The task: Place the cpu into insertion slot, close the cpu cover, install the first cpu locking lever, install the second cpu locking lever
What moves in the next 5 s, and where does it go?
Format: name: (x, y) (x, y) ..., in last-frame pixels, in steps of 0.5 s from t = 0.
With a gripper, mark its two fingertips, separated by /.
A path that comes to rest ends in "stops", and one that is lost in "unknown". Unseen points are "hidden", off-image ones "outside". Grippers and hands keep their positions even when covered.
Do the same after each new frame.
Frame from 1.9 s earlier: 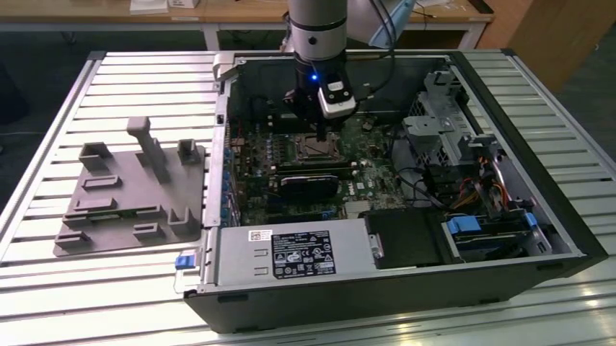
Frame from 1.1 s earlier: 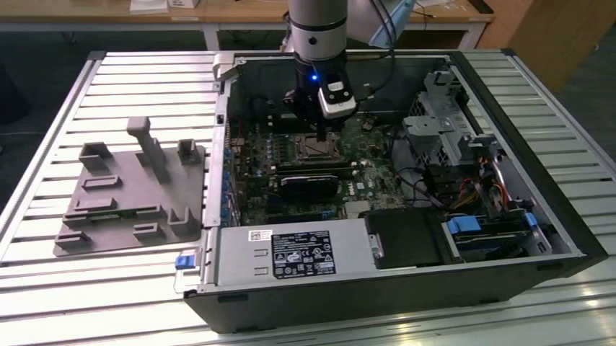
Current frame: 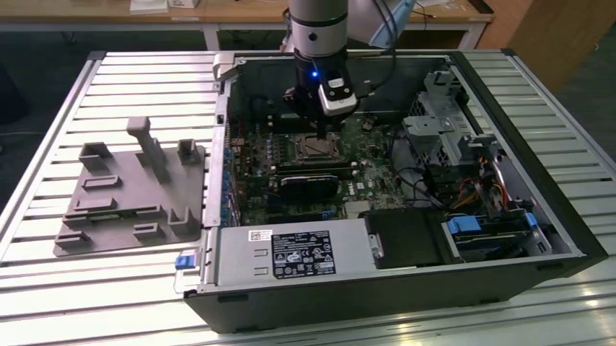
gripper: (323, 141)/(322, 140) (323, 138)/(323, 138) (323, 138)/(323, 138) (323, 140)/(323, 140) (324, 143)/(324, 143) (325, 146)/(324, 146) (325, 149)/(325, 149) (326, 152)/(326, 152) (326, 154)/(325, 153) (324, 154)/(323, 154) (319, 155)/(318, 155)

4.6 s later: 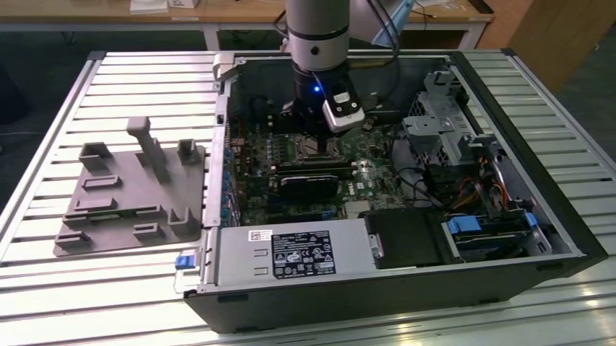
gripper: (323, 154)/(322, 154) (318, 155)/(317, 155) (316, 155)/(315, 155) (315, 157)/(315, 157) (314, 158)/(314, 158) (313, 159)/(313, 159) (312, 159)/(312, 159) (311, 158)/(311, 158) (311, 160)/(310, 160) stops

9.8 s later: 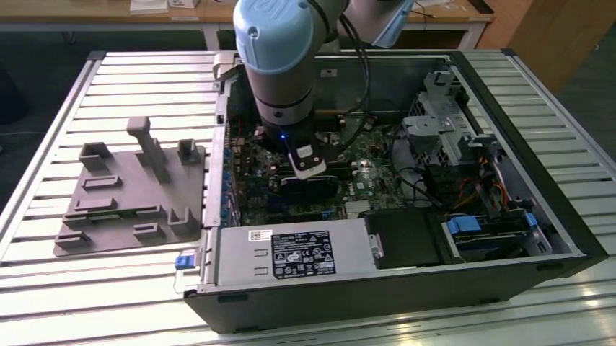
gripper: (296, 165)/(296, 165) (296, 165)/(296, 165) (296, 164)/(296, 164) (296, 160)/(296, 160) (296, 158)/(296, 158) (296, 157)/(296, 157) (302, 157)/(302, 157) (310, 157)/(310, 157) (316, 158)/(316, 158) stops

